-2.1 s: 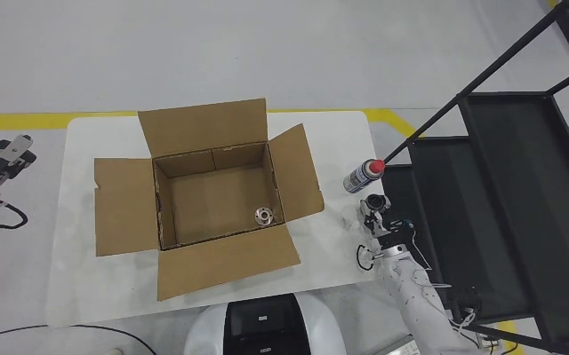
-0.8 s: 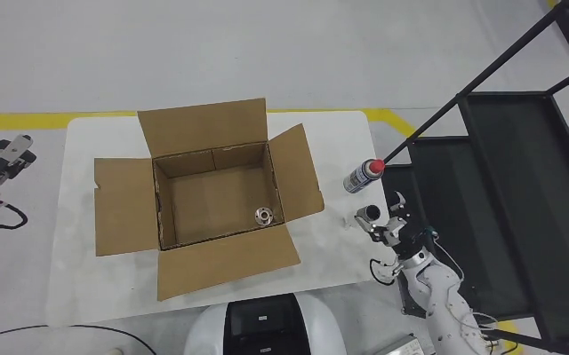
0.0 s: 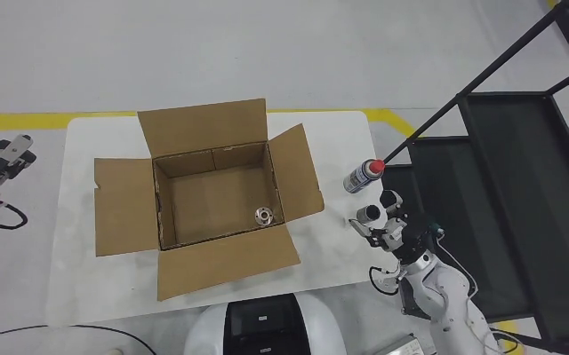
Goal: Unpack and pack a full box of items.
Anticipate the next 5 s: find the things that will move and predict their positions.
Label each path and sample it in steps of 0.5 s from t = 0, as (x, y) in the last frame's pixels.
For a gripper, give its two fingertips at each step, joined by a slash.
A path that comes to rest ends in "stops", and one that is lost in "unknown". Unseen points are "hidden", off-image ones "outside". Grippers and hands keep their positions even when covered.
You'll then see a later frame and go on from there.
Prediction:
robot's left gripper: (26, 143)/(27, 139) (26, 143)/(27, 139) (26, 143)/(27, 139) (26, 143)/(27, 139) (26, 143)/(27, 139) (26, 143)/(27, 139) (26, 143)/(27, 139) (26, 143)/(27, 139) (26, 143)/(27, 139) (38, 159)/(58, 160) (68, 181)/(67, 179)
robot's right gripper: (348, 223)/(385, 191) (309, 211)/(340, 161) (285, 229)/(307, 170) (278, 227)/(300, 168) (253, 231)/(260, 174) (255, 229)/(261, 174) (253, 225)/(249, 171) (263, 230)/(249, 181) (266, 229)/(254, 181) (248, 211)/(242, 158) (237, 196)/(241, 139)

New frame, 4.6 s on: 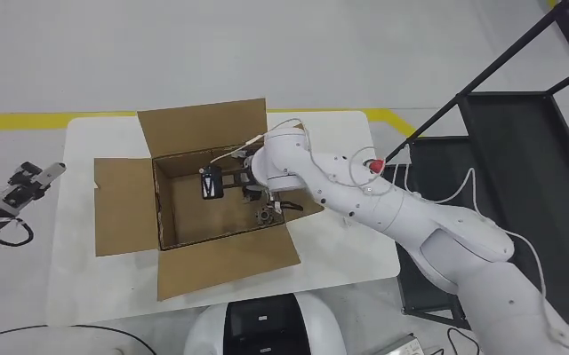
open cardboard box: (216, 195) (216, 195) (216, 195) (222, 195) (230, 194) (236, 193) stops
silver metal flange: (264, 216) (264, 216) (264, 216) (268, 216) (274, 217) (279, 217) stops
robot's left gripper: (46, 167)/(62, 167) (65, 180)/(64, 178) (75, 191)/(70, 182) (117, 190)/(113, 185) (135, 187)/(131, 183) (120, 180)/(114, 176) (86, 167)/(79, 163) stops
robot's right gripper: (246, 207)/(241, 153) (238, 196)/(241, 139) (238, 196)/(241, 139) (238, 196)/(241, 139) (238, 196)/(241, 139) (237, 198)/(241, 140) (266, 214)/(268, 160) (272, 226)/(269, 177) (273, 235)/(266, 189) (277, 226)/(272, 203) (269, 209)/(269, 209)

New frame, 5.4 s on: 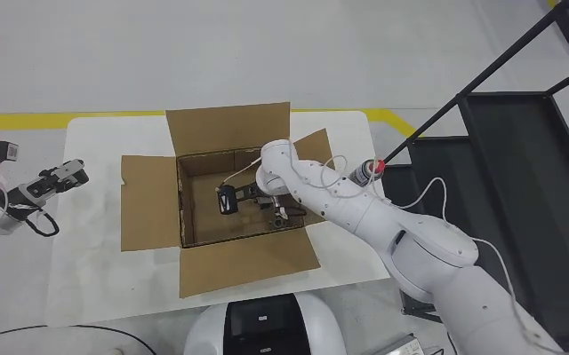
silver metal flange: (278, 221) (279, 222) (280, 223) (279, 224) (277, 220) (275, 209) (275, 209) (275, 209) hidden hidden hidden
robot's right gripper: (257, 204)/(255, 197) (276, 235)/(259, 194) (279, 233)/(263, 192) (276, 228)/(261, 187) (275, 229)/(264, 186) (270, 212)/(260, 168) (272, 222)/(261, 178) (276, 223)/(270, 188) (277, 223)/(274, 195) (276, 213)/(274, 203) (267, 206)/(265, 196)

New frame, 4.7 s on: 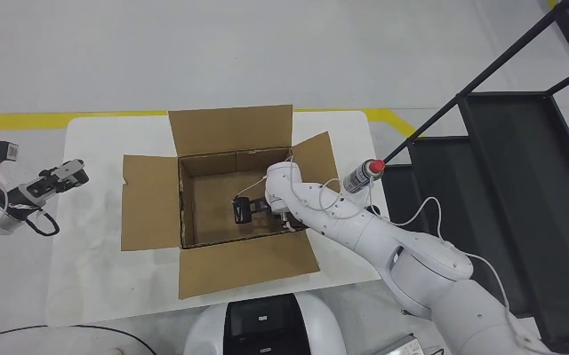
open cardboard box: (241, 197) (241, 197) (241, 197) (241, 197) (241, 197) (241, 197) (239, 197) (217, 195) (201, 193) stops
silver metal flange: hidden hidden hidden (269, 201) (276, 201) (276, 201) (276, 201) (276, 201) (276, 201) (276, 189) (310, 187)
robot's left gripper: (86, 167)/(79, 163) (86, 167)/(79, 163) (86, 167)/(79, 163) (86, 167)/(79, 163) (87, 167)/(80, 163) (131, 186)/(121, 183) (140, 184)/(139, 182) (117, 181)/(117, 181) (87, 178)/(84, 174) (71, 174)/(65, 168) (71, 174)/(65, 168)
robot's right gripper: (274, 212)/(273, 202) (259, 197)/(258, 187) (243, 193)/(242, 181) (276, 204)/(275, 191) (276, 204)/(276, 191) (276, 204)/(276, 191) (276, 204)/(276, 191) (276, 204)/(276, 191) (276, 204)/(276, 191) (273, 196)/(273, 183) (311, 184)/(314, 171)

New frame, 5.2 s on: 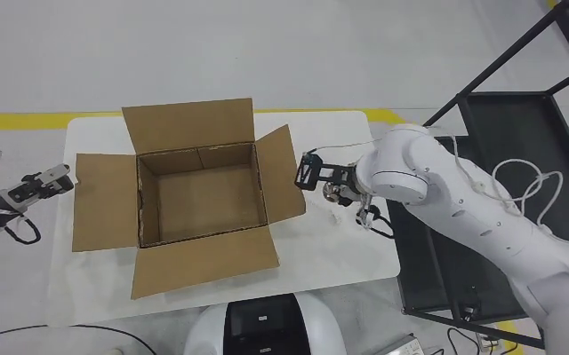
silver metal flange: (333, 192) (335, 220) (337, 248) (340, 250) (343, 252) (347, 255) stops
robot's right gripper: (333, 198)/(336, 186) (338, 252)/(340, 240) (337, 252)/(340, 240) (345, 258)/(347, 248) (344, 264)/(352, 242) (338, 279)/(350, 233) stops

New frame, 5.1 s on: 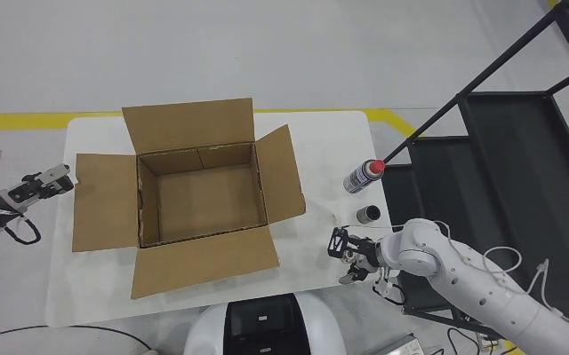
silver metal flange: (348, 256) (348, 256) (348, 256) (347, 254) (343, 253) (333, 259) (323, 243) (311, 235) (298, 225) (274, 206) (227, 202)
robot's right gripper: (341, 286)/(352, 240) (339, 280)/(351, 240) (342, 274)/(353, 242) (345, 262)/(351, 248) (344, 255)/(347, 248) (322, 267)/(321, 258) (306, 244)/(306, 233) (289, 237)/(288, 226) (289, 237)/(288, 226) (257, 209)/(256, 198) (224, 206)/(222, 196)

